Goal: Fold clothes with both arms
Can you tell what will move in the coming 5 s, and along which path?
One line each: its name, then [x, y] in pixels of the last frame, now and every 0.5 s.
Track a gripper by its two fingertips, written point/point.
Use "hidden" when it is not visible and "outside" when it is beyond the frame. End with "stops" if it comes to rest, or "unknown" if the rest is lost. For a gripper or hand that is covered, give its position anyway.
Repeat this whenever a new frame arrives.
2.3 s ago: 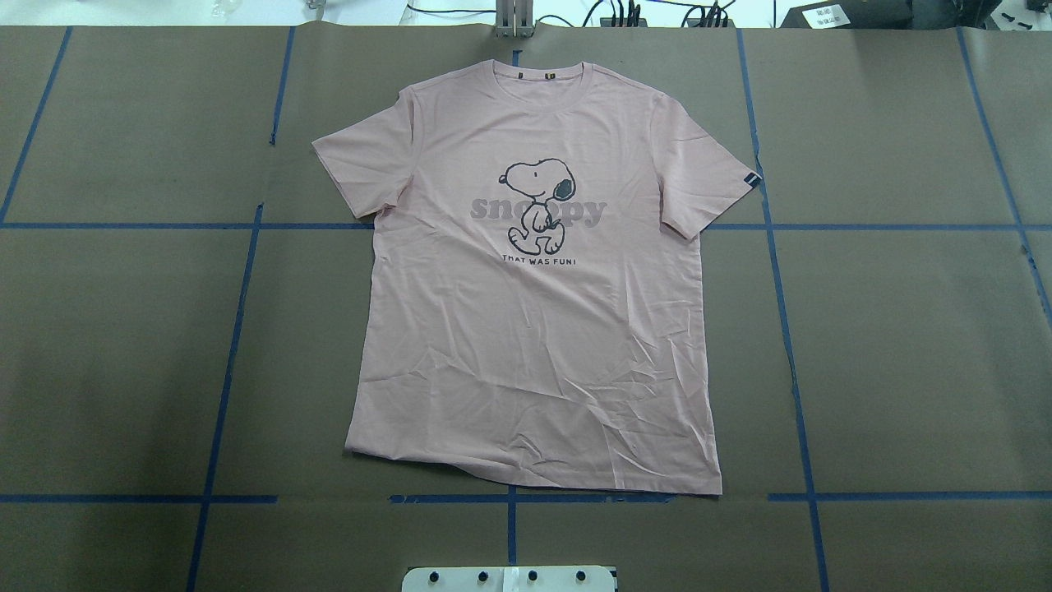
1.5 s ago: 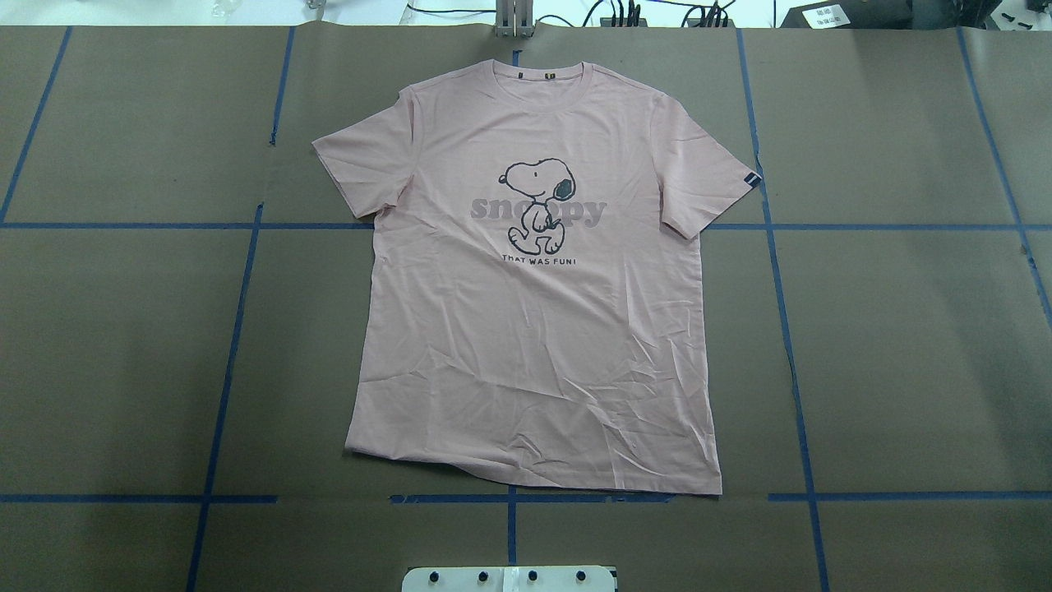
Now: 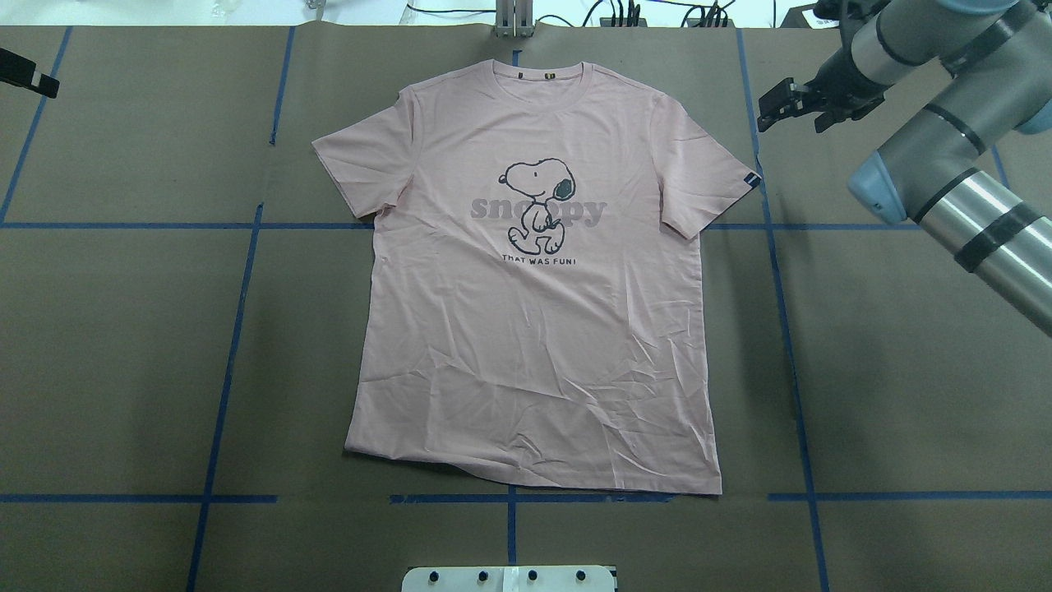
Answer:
robot's left gripper: outside/[55, 90] [2, 72]/[59, 84] [3, 69]/[60, 82] [2, 70]/[59, 82] [2, 70]/[58, 83] [0, 73]/[57, 86] outside/[57, 86] [5, 70]/[62, 83] [118, 83]/[177, 84] [239, 120]/[297, 116] [282, 140]/[334, 138]
robot's right gripper: [759, 130]/[812, 130] [730, 174]/[781, 171] [730, 181]/[778, 178] [740, 183]/[763, 181] [742, 170]/[743, 170] [676, 141]/[677, 141] [592, 142]/[593, 142] [568, 139]/[598, 137] [571, 140]/[629, 143] [680, 144]/[743, 143] [751, 139]/[813, 136]

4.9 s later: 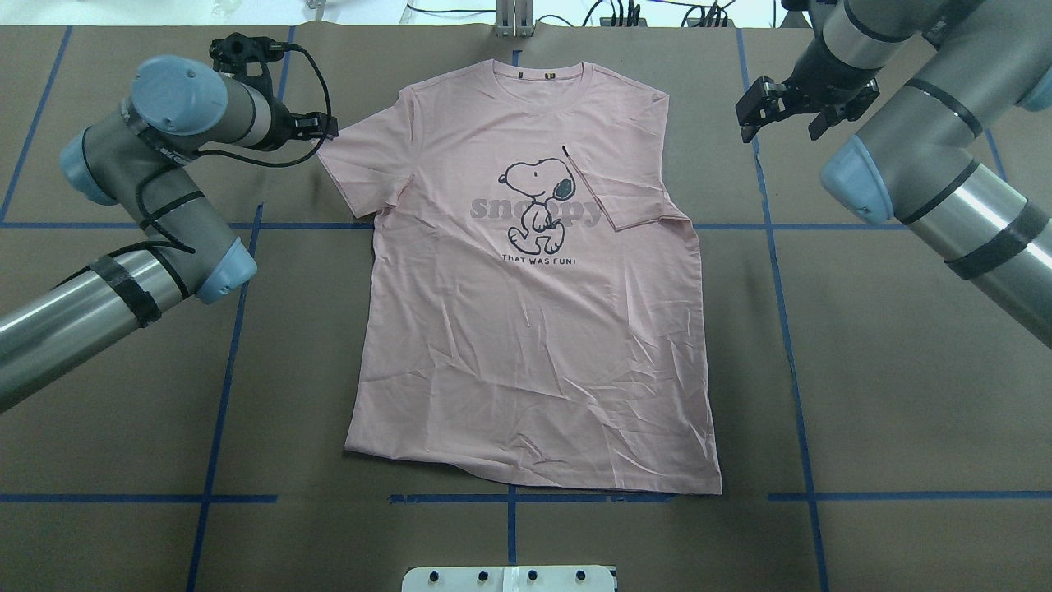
robot's left gripper: [277, 137]/[330, 135] [293, 142]/[341, 140] [299, 143]/[341, 141] [316, 141]/[333, 141] [346, 126]/[346, 126] [454, 134]/[455, 134] [483, 142]/[484, 142] [476, 143]/[509, 135] [447, 165]/[503, 151] [364, 209]/[425, 201] [345, 220]/[407, 211]
robot's right gripper: [745, 139]/[808, 136] [756, 138]/[818, 135] [756, 137]/[818, 135] [755, 138]/[817, 135] [755, 139]/[817, 136] [758, 141]/[820, 139] [763, 146]/[824, 143] [765, 149]/[826, 147] [754, 181]/[815, 184] [726, 281]/[789, 295] [665, 378]/[728, 393]

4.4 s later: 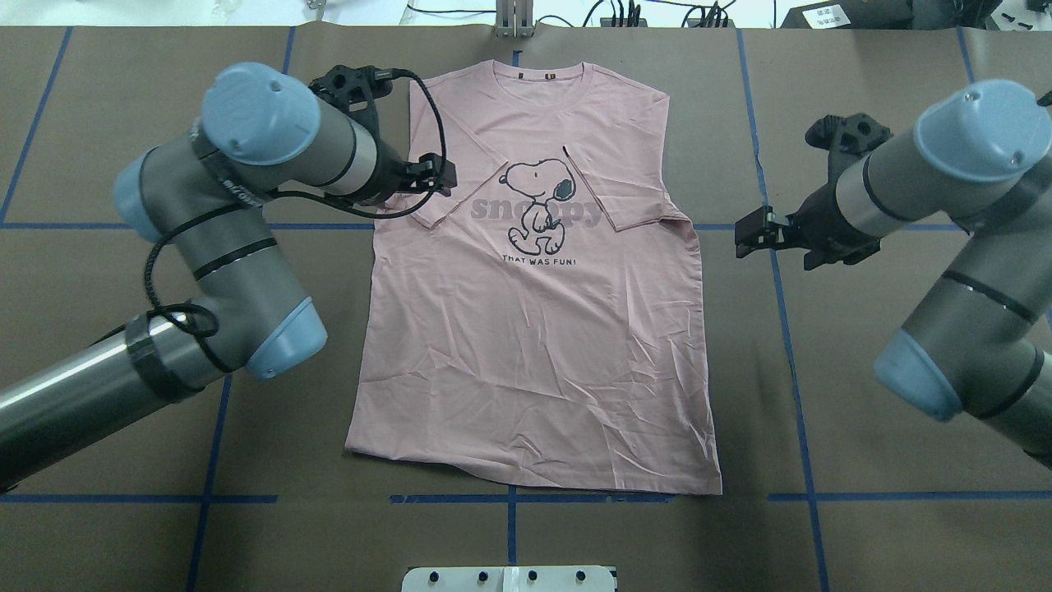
robot's left gripper: [386, 199]/[446, 188] [345, 219]/[406, 211] [353, 226]/[414, 218] [359, 235]/[420, 226] [361, 236]/[422, 228] [362, 236]/[423, 227] [363, 236]/[424, 227] [363, 236]/[424, 227] [359, 256]/[419, 242] [363, 397]/[420, 366] [361, 481]/[419, 443]
robot's right gripper: [738, 252]/[801, 263] [679, 352]/[742, 369] [666, 424]/[729, 438] [672, 454]/[735, 467] [680, 469]/[744, 481] [682, 473]/[744, 484] [697, 477]/[722, 482] [707, 477]/[708, 478] [698, 474]/[699, 475] [692, 466]/[694, 467] [689, 463]/[691, 464]

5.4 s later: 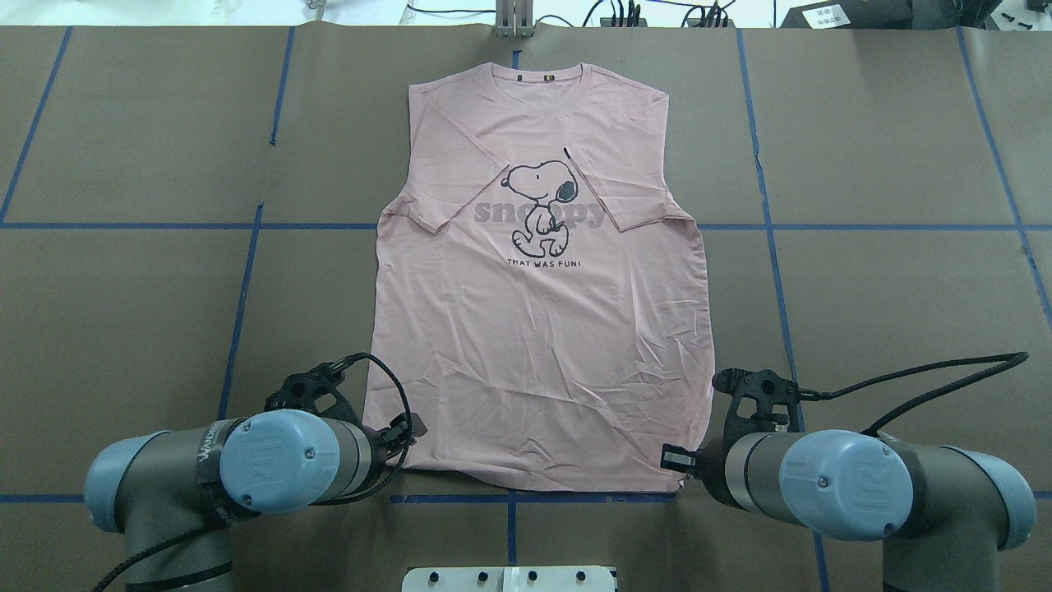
pink Snoopy T-shirt: [541, 288] [541, 288] [541, 288] [541, 288] [541, 288] [541, 288] [533, 314] [528, 311] [524, 296] [519, 281] [515, 255]
robot's left gripper: [354, 474]/[410, 437] [353, 471]/[404, 438] [352, 471]/[399, 441] [357, 470]/[394, 445] [376, 458]/[379, 456] [375, 456]/[376, 456] [363, 486]/[363, 485] [344, 556]/[344, 555] [343, 492]/[344, 492] [325, 355]/[326, 355] [340, 222]/[340, 222]
robot's right gripper: [685, 462]/[687, 463] [686, 458]/[688, 459] [687, 455]/[689, 455] [688, 452]/[690, 452] [687, 451]/[689, 451] [690, 449]/[692, 450] [712, 465]/[714, 465] [738, 524]/[740, 524] [694, 450]/[696, 451] [676, 281]/[678, 281] [654, 178]/[656, 179]

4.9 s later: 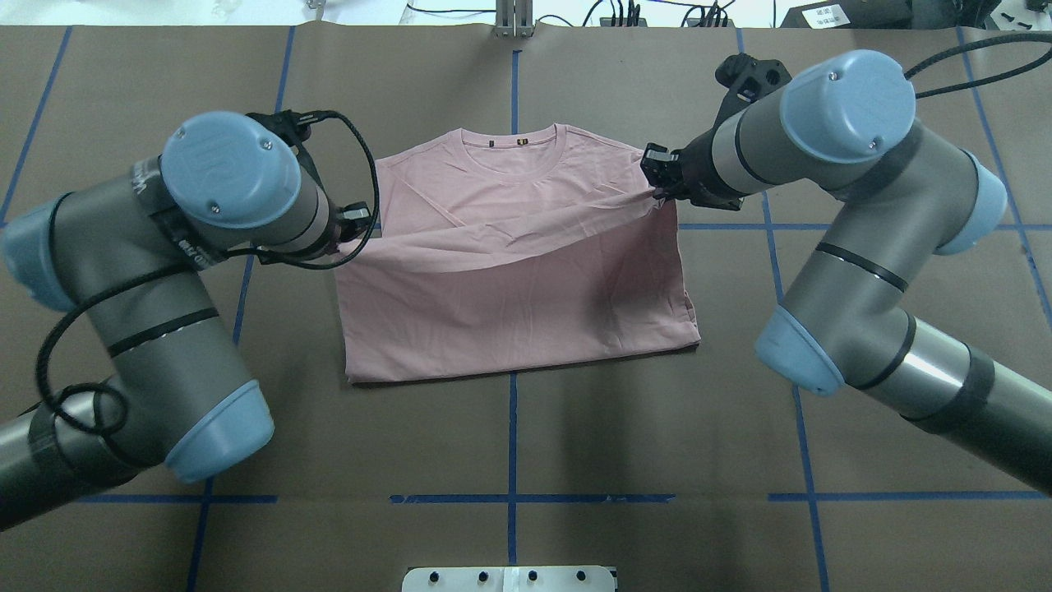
pink Snoopy T-shirt: [515, 258] [517, 242] [515, 233] stops
robot's left gripper: [333, 246]/[333, 245] [347, 170]/[348, 169] [345, 164]/[346, 163] [359, 156]/[360, 155] [362, 155]/[365, 154] [338, 163]/[386, 142] [341, 158]/[398, 133] [347, 167]/[404, 141] [346, 173]/[403, 146] [353, 182]/[409, 155] [357, 185]/[414, 158]
robot's right gripper: [658, 194]/[660, 195] [642, 138]/[643, 138] [652, 123]/[654, 123] [650, 123]/[651, 124] [640, 128]/[645, 131] [631, 132]/[675, 153] [660, 196]/[710, 218] [663, 250]/[713, 269] [648, 284]/[702, 301] [649, 299]/[701, 314] [655, 305]/[690, 315]

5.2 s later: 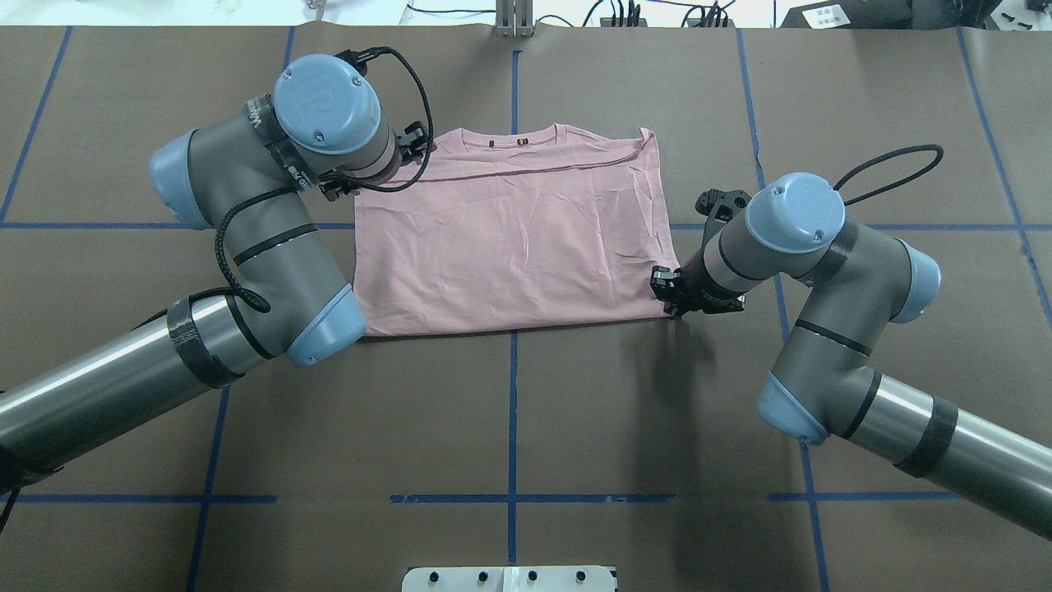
pink Snoopy T-shirt: [515, 233] [554, 283] [593, 333] [622, 371] [623, 380] [624, 390] [625, 396] [624, 395] [619, 391] [614, 386] [612, 383]
robot's left gripper: [358, 185]/[414, 158] [361, 187]/[418, 159] [367, 200]/[425, 174] [373, 223]/[431, 197] [399, 277]/[457, 251] [411, 365]/[466, 333] [404, 394]/[455, 363] [405, 398]/[453, 370] [422, 390]/[442, 379] [433, 370]/[433, 369] [410, 294]/[410, 294]
robot's right gripper: [665, 306]/[680, 310] [683, 307]/[684, 308] [728, 403]/[730, 403] [724, 588]/[735, 589] [659, 564]/[715, 577] [638, 452]/[702, 476] [639, 428]/[701, 454] [639, 426]/[701, 452] [641, 422]/[702, 448] stops

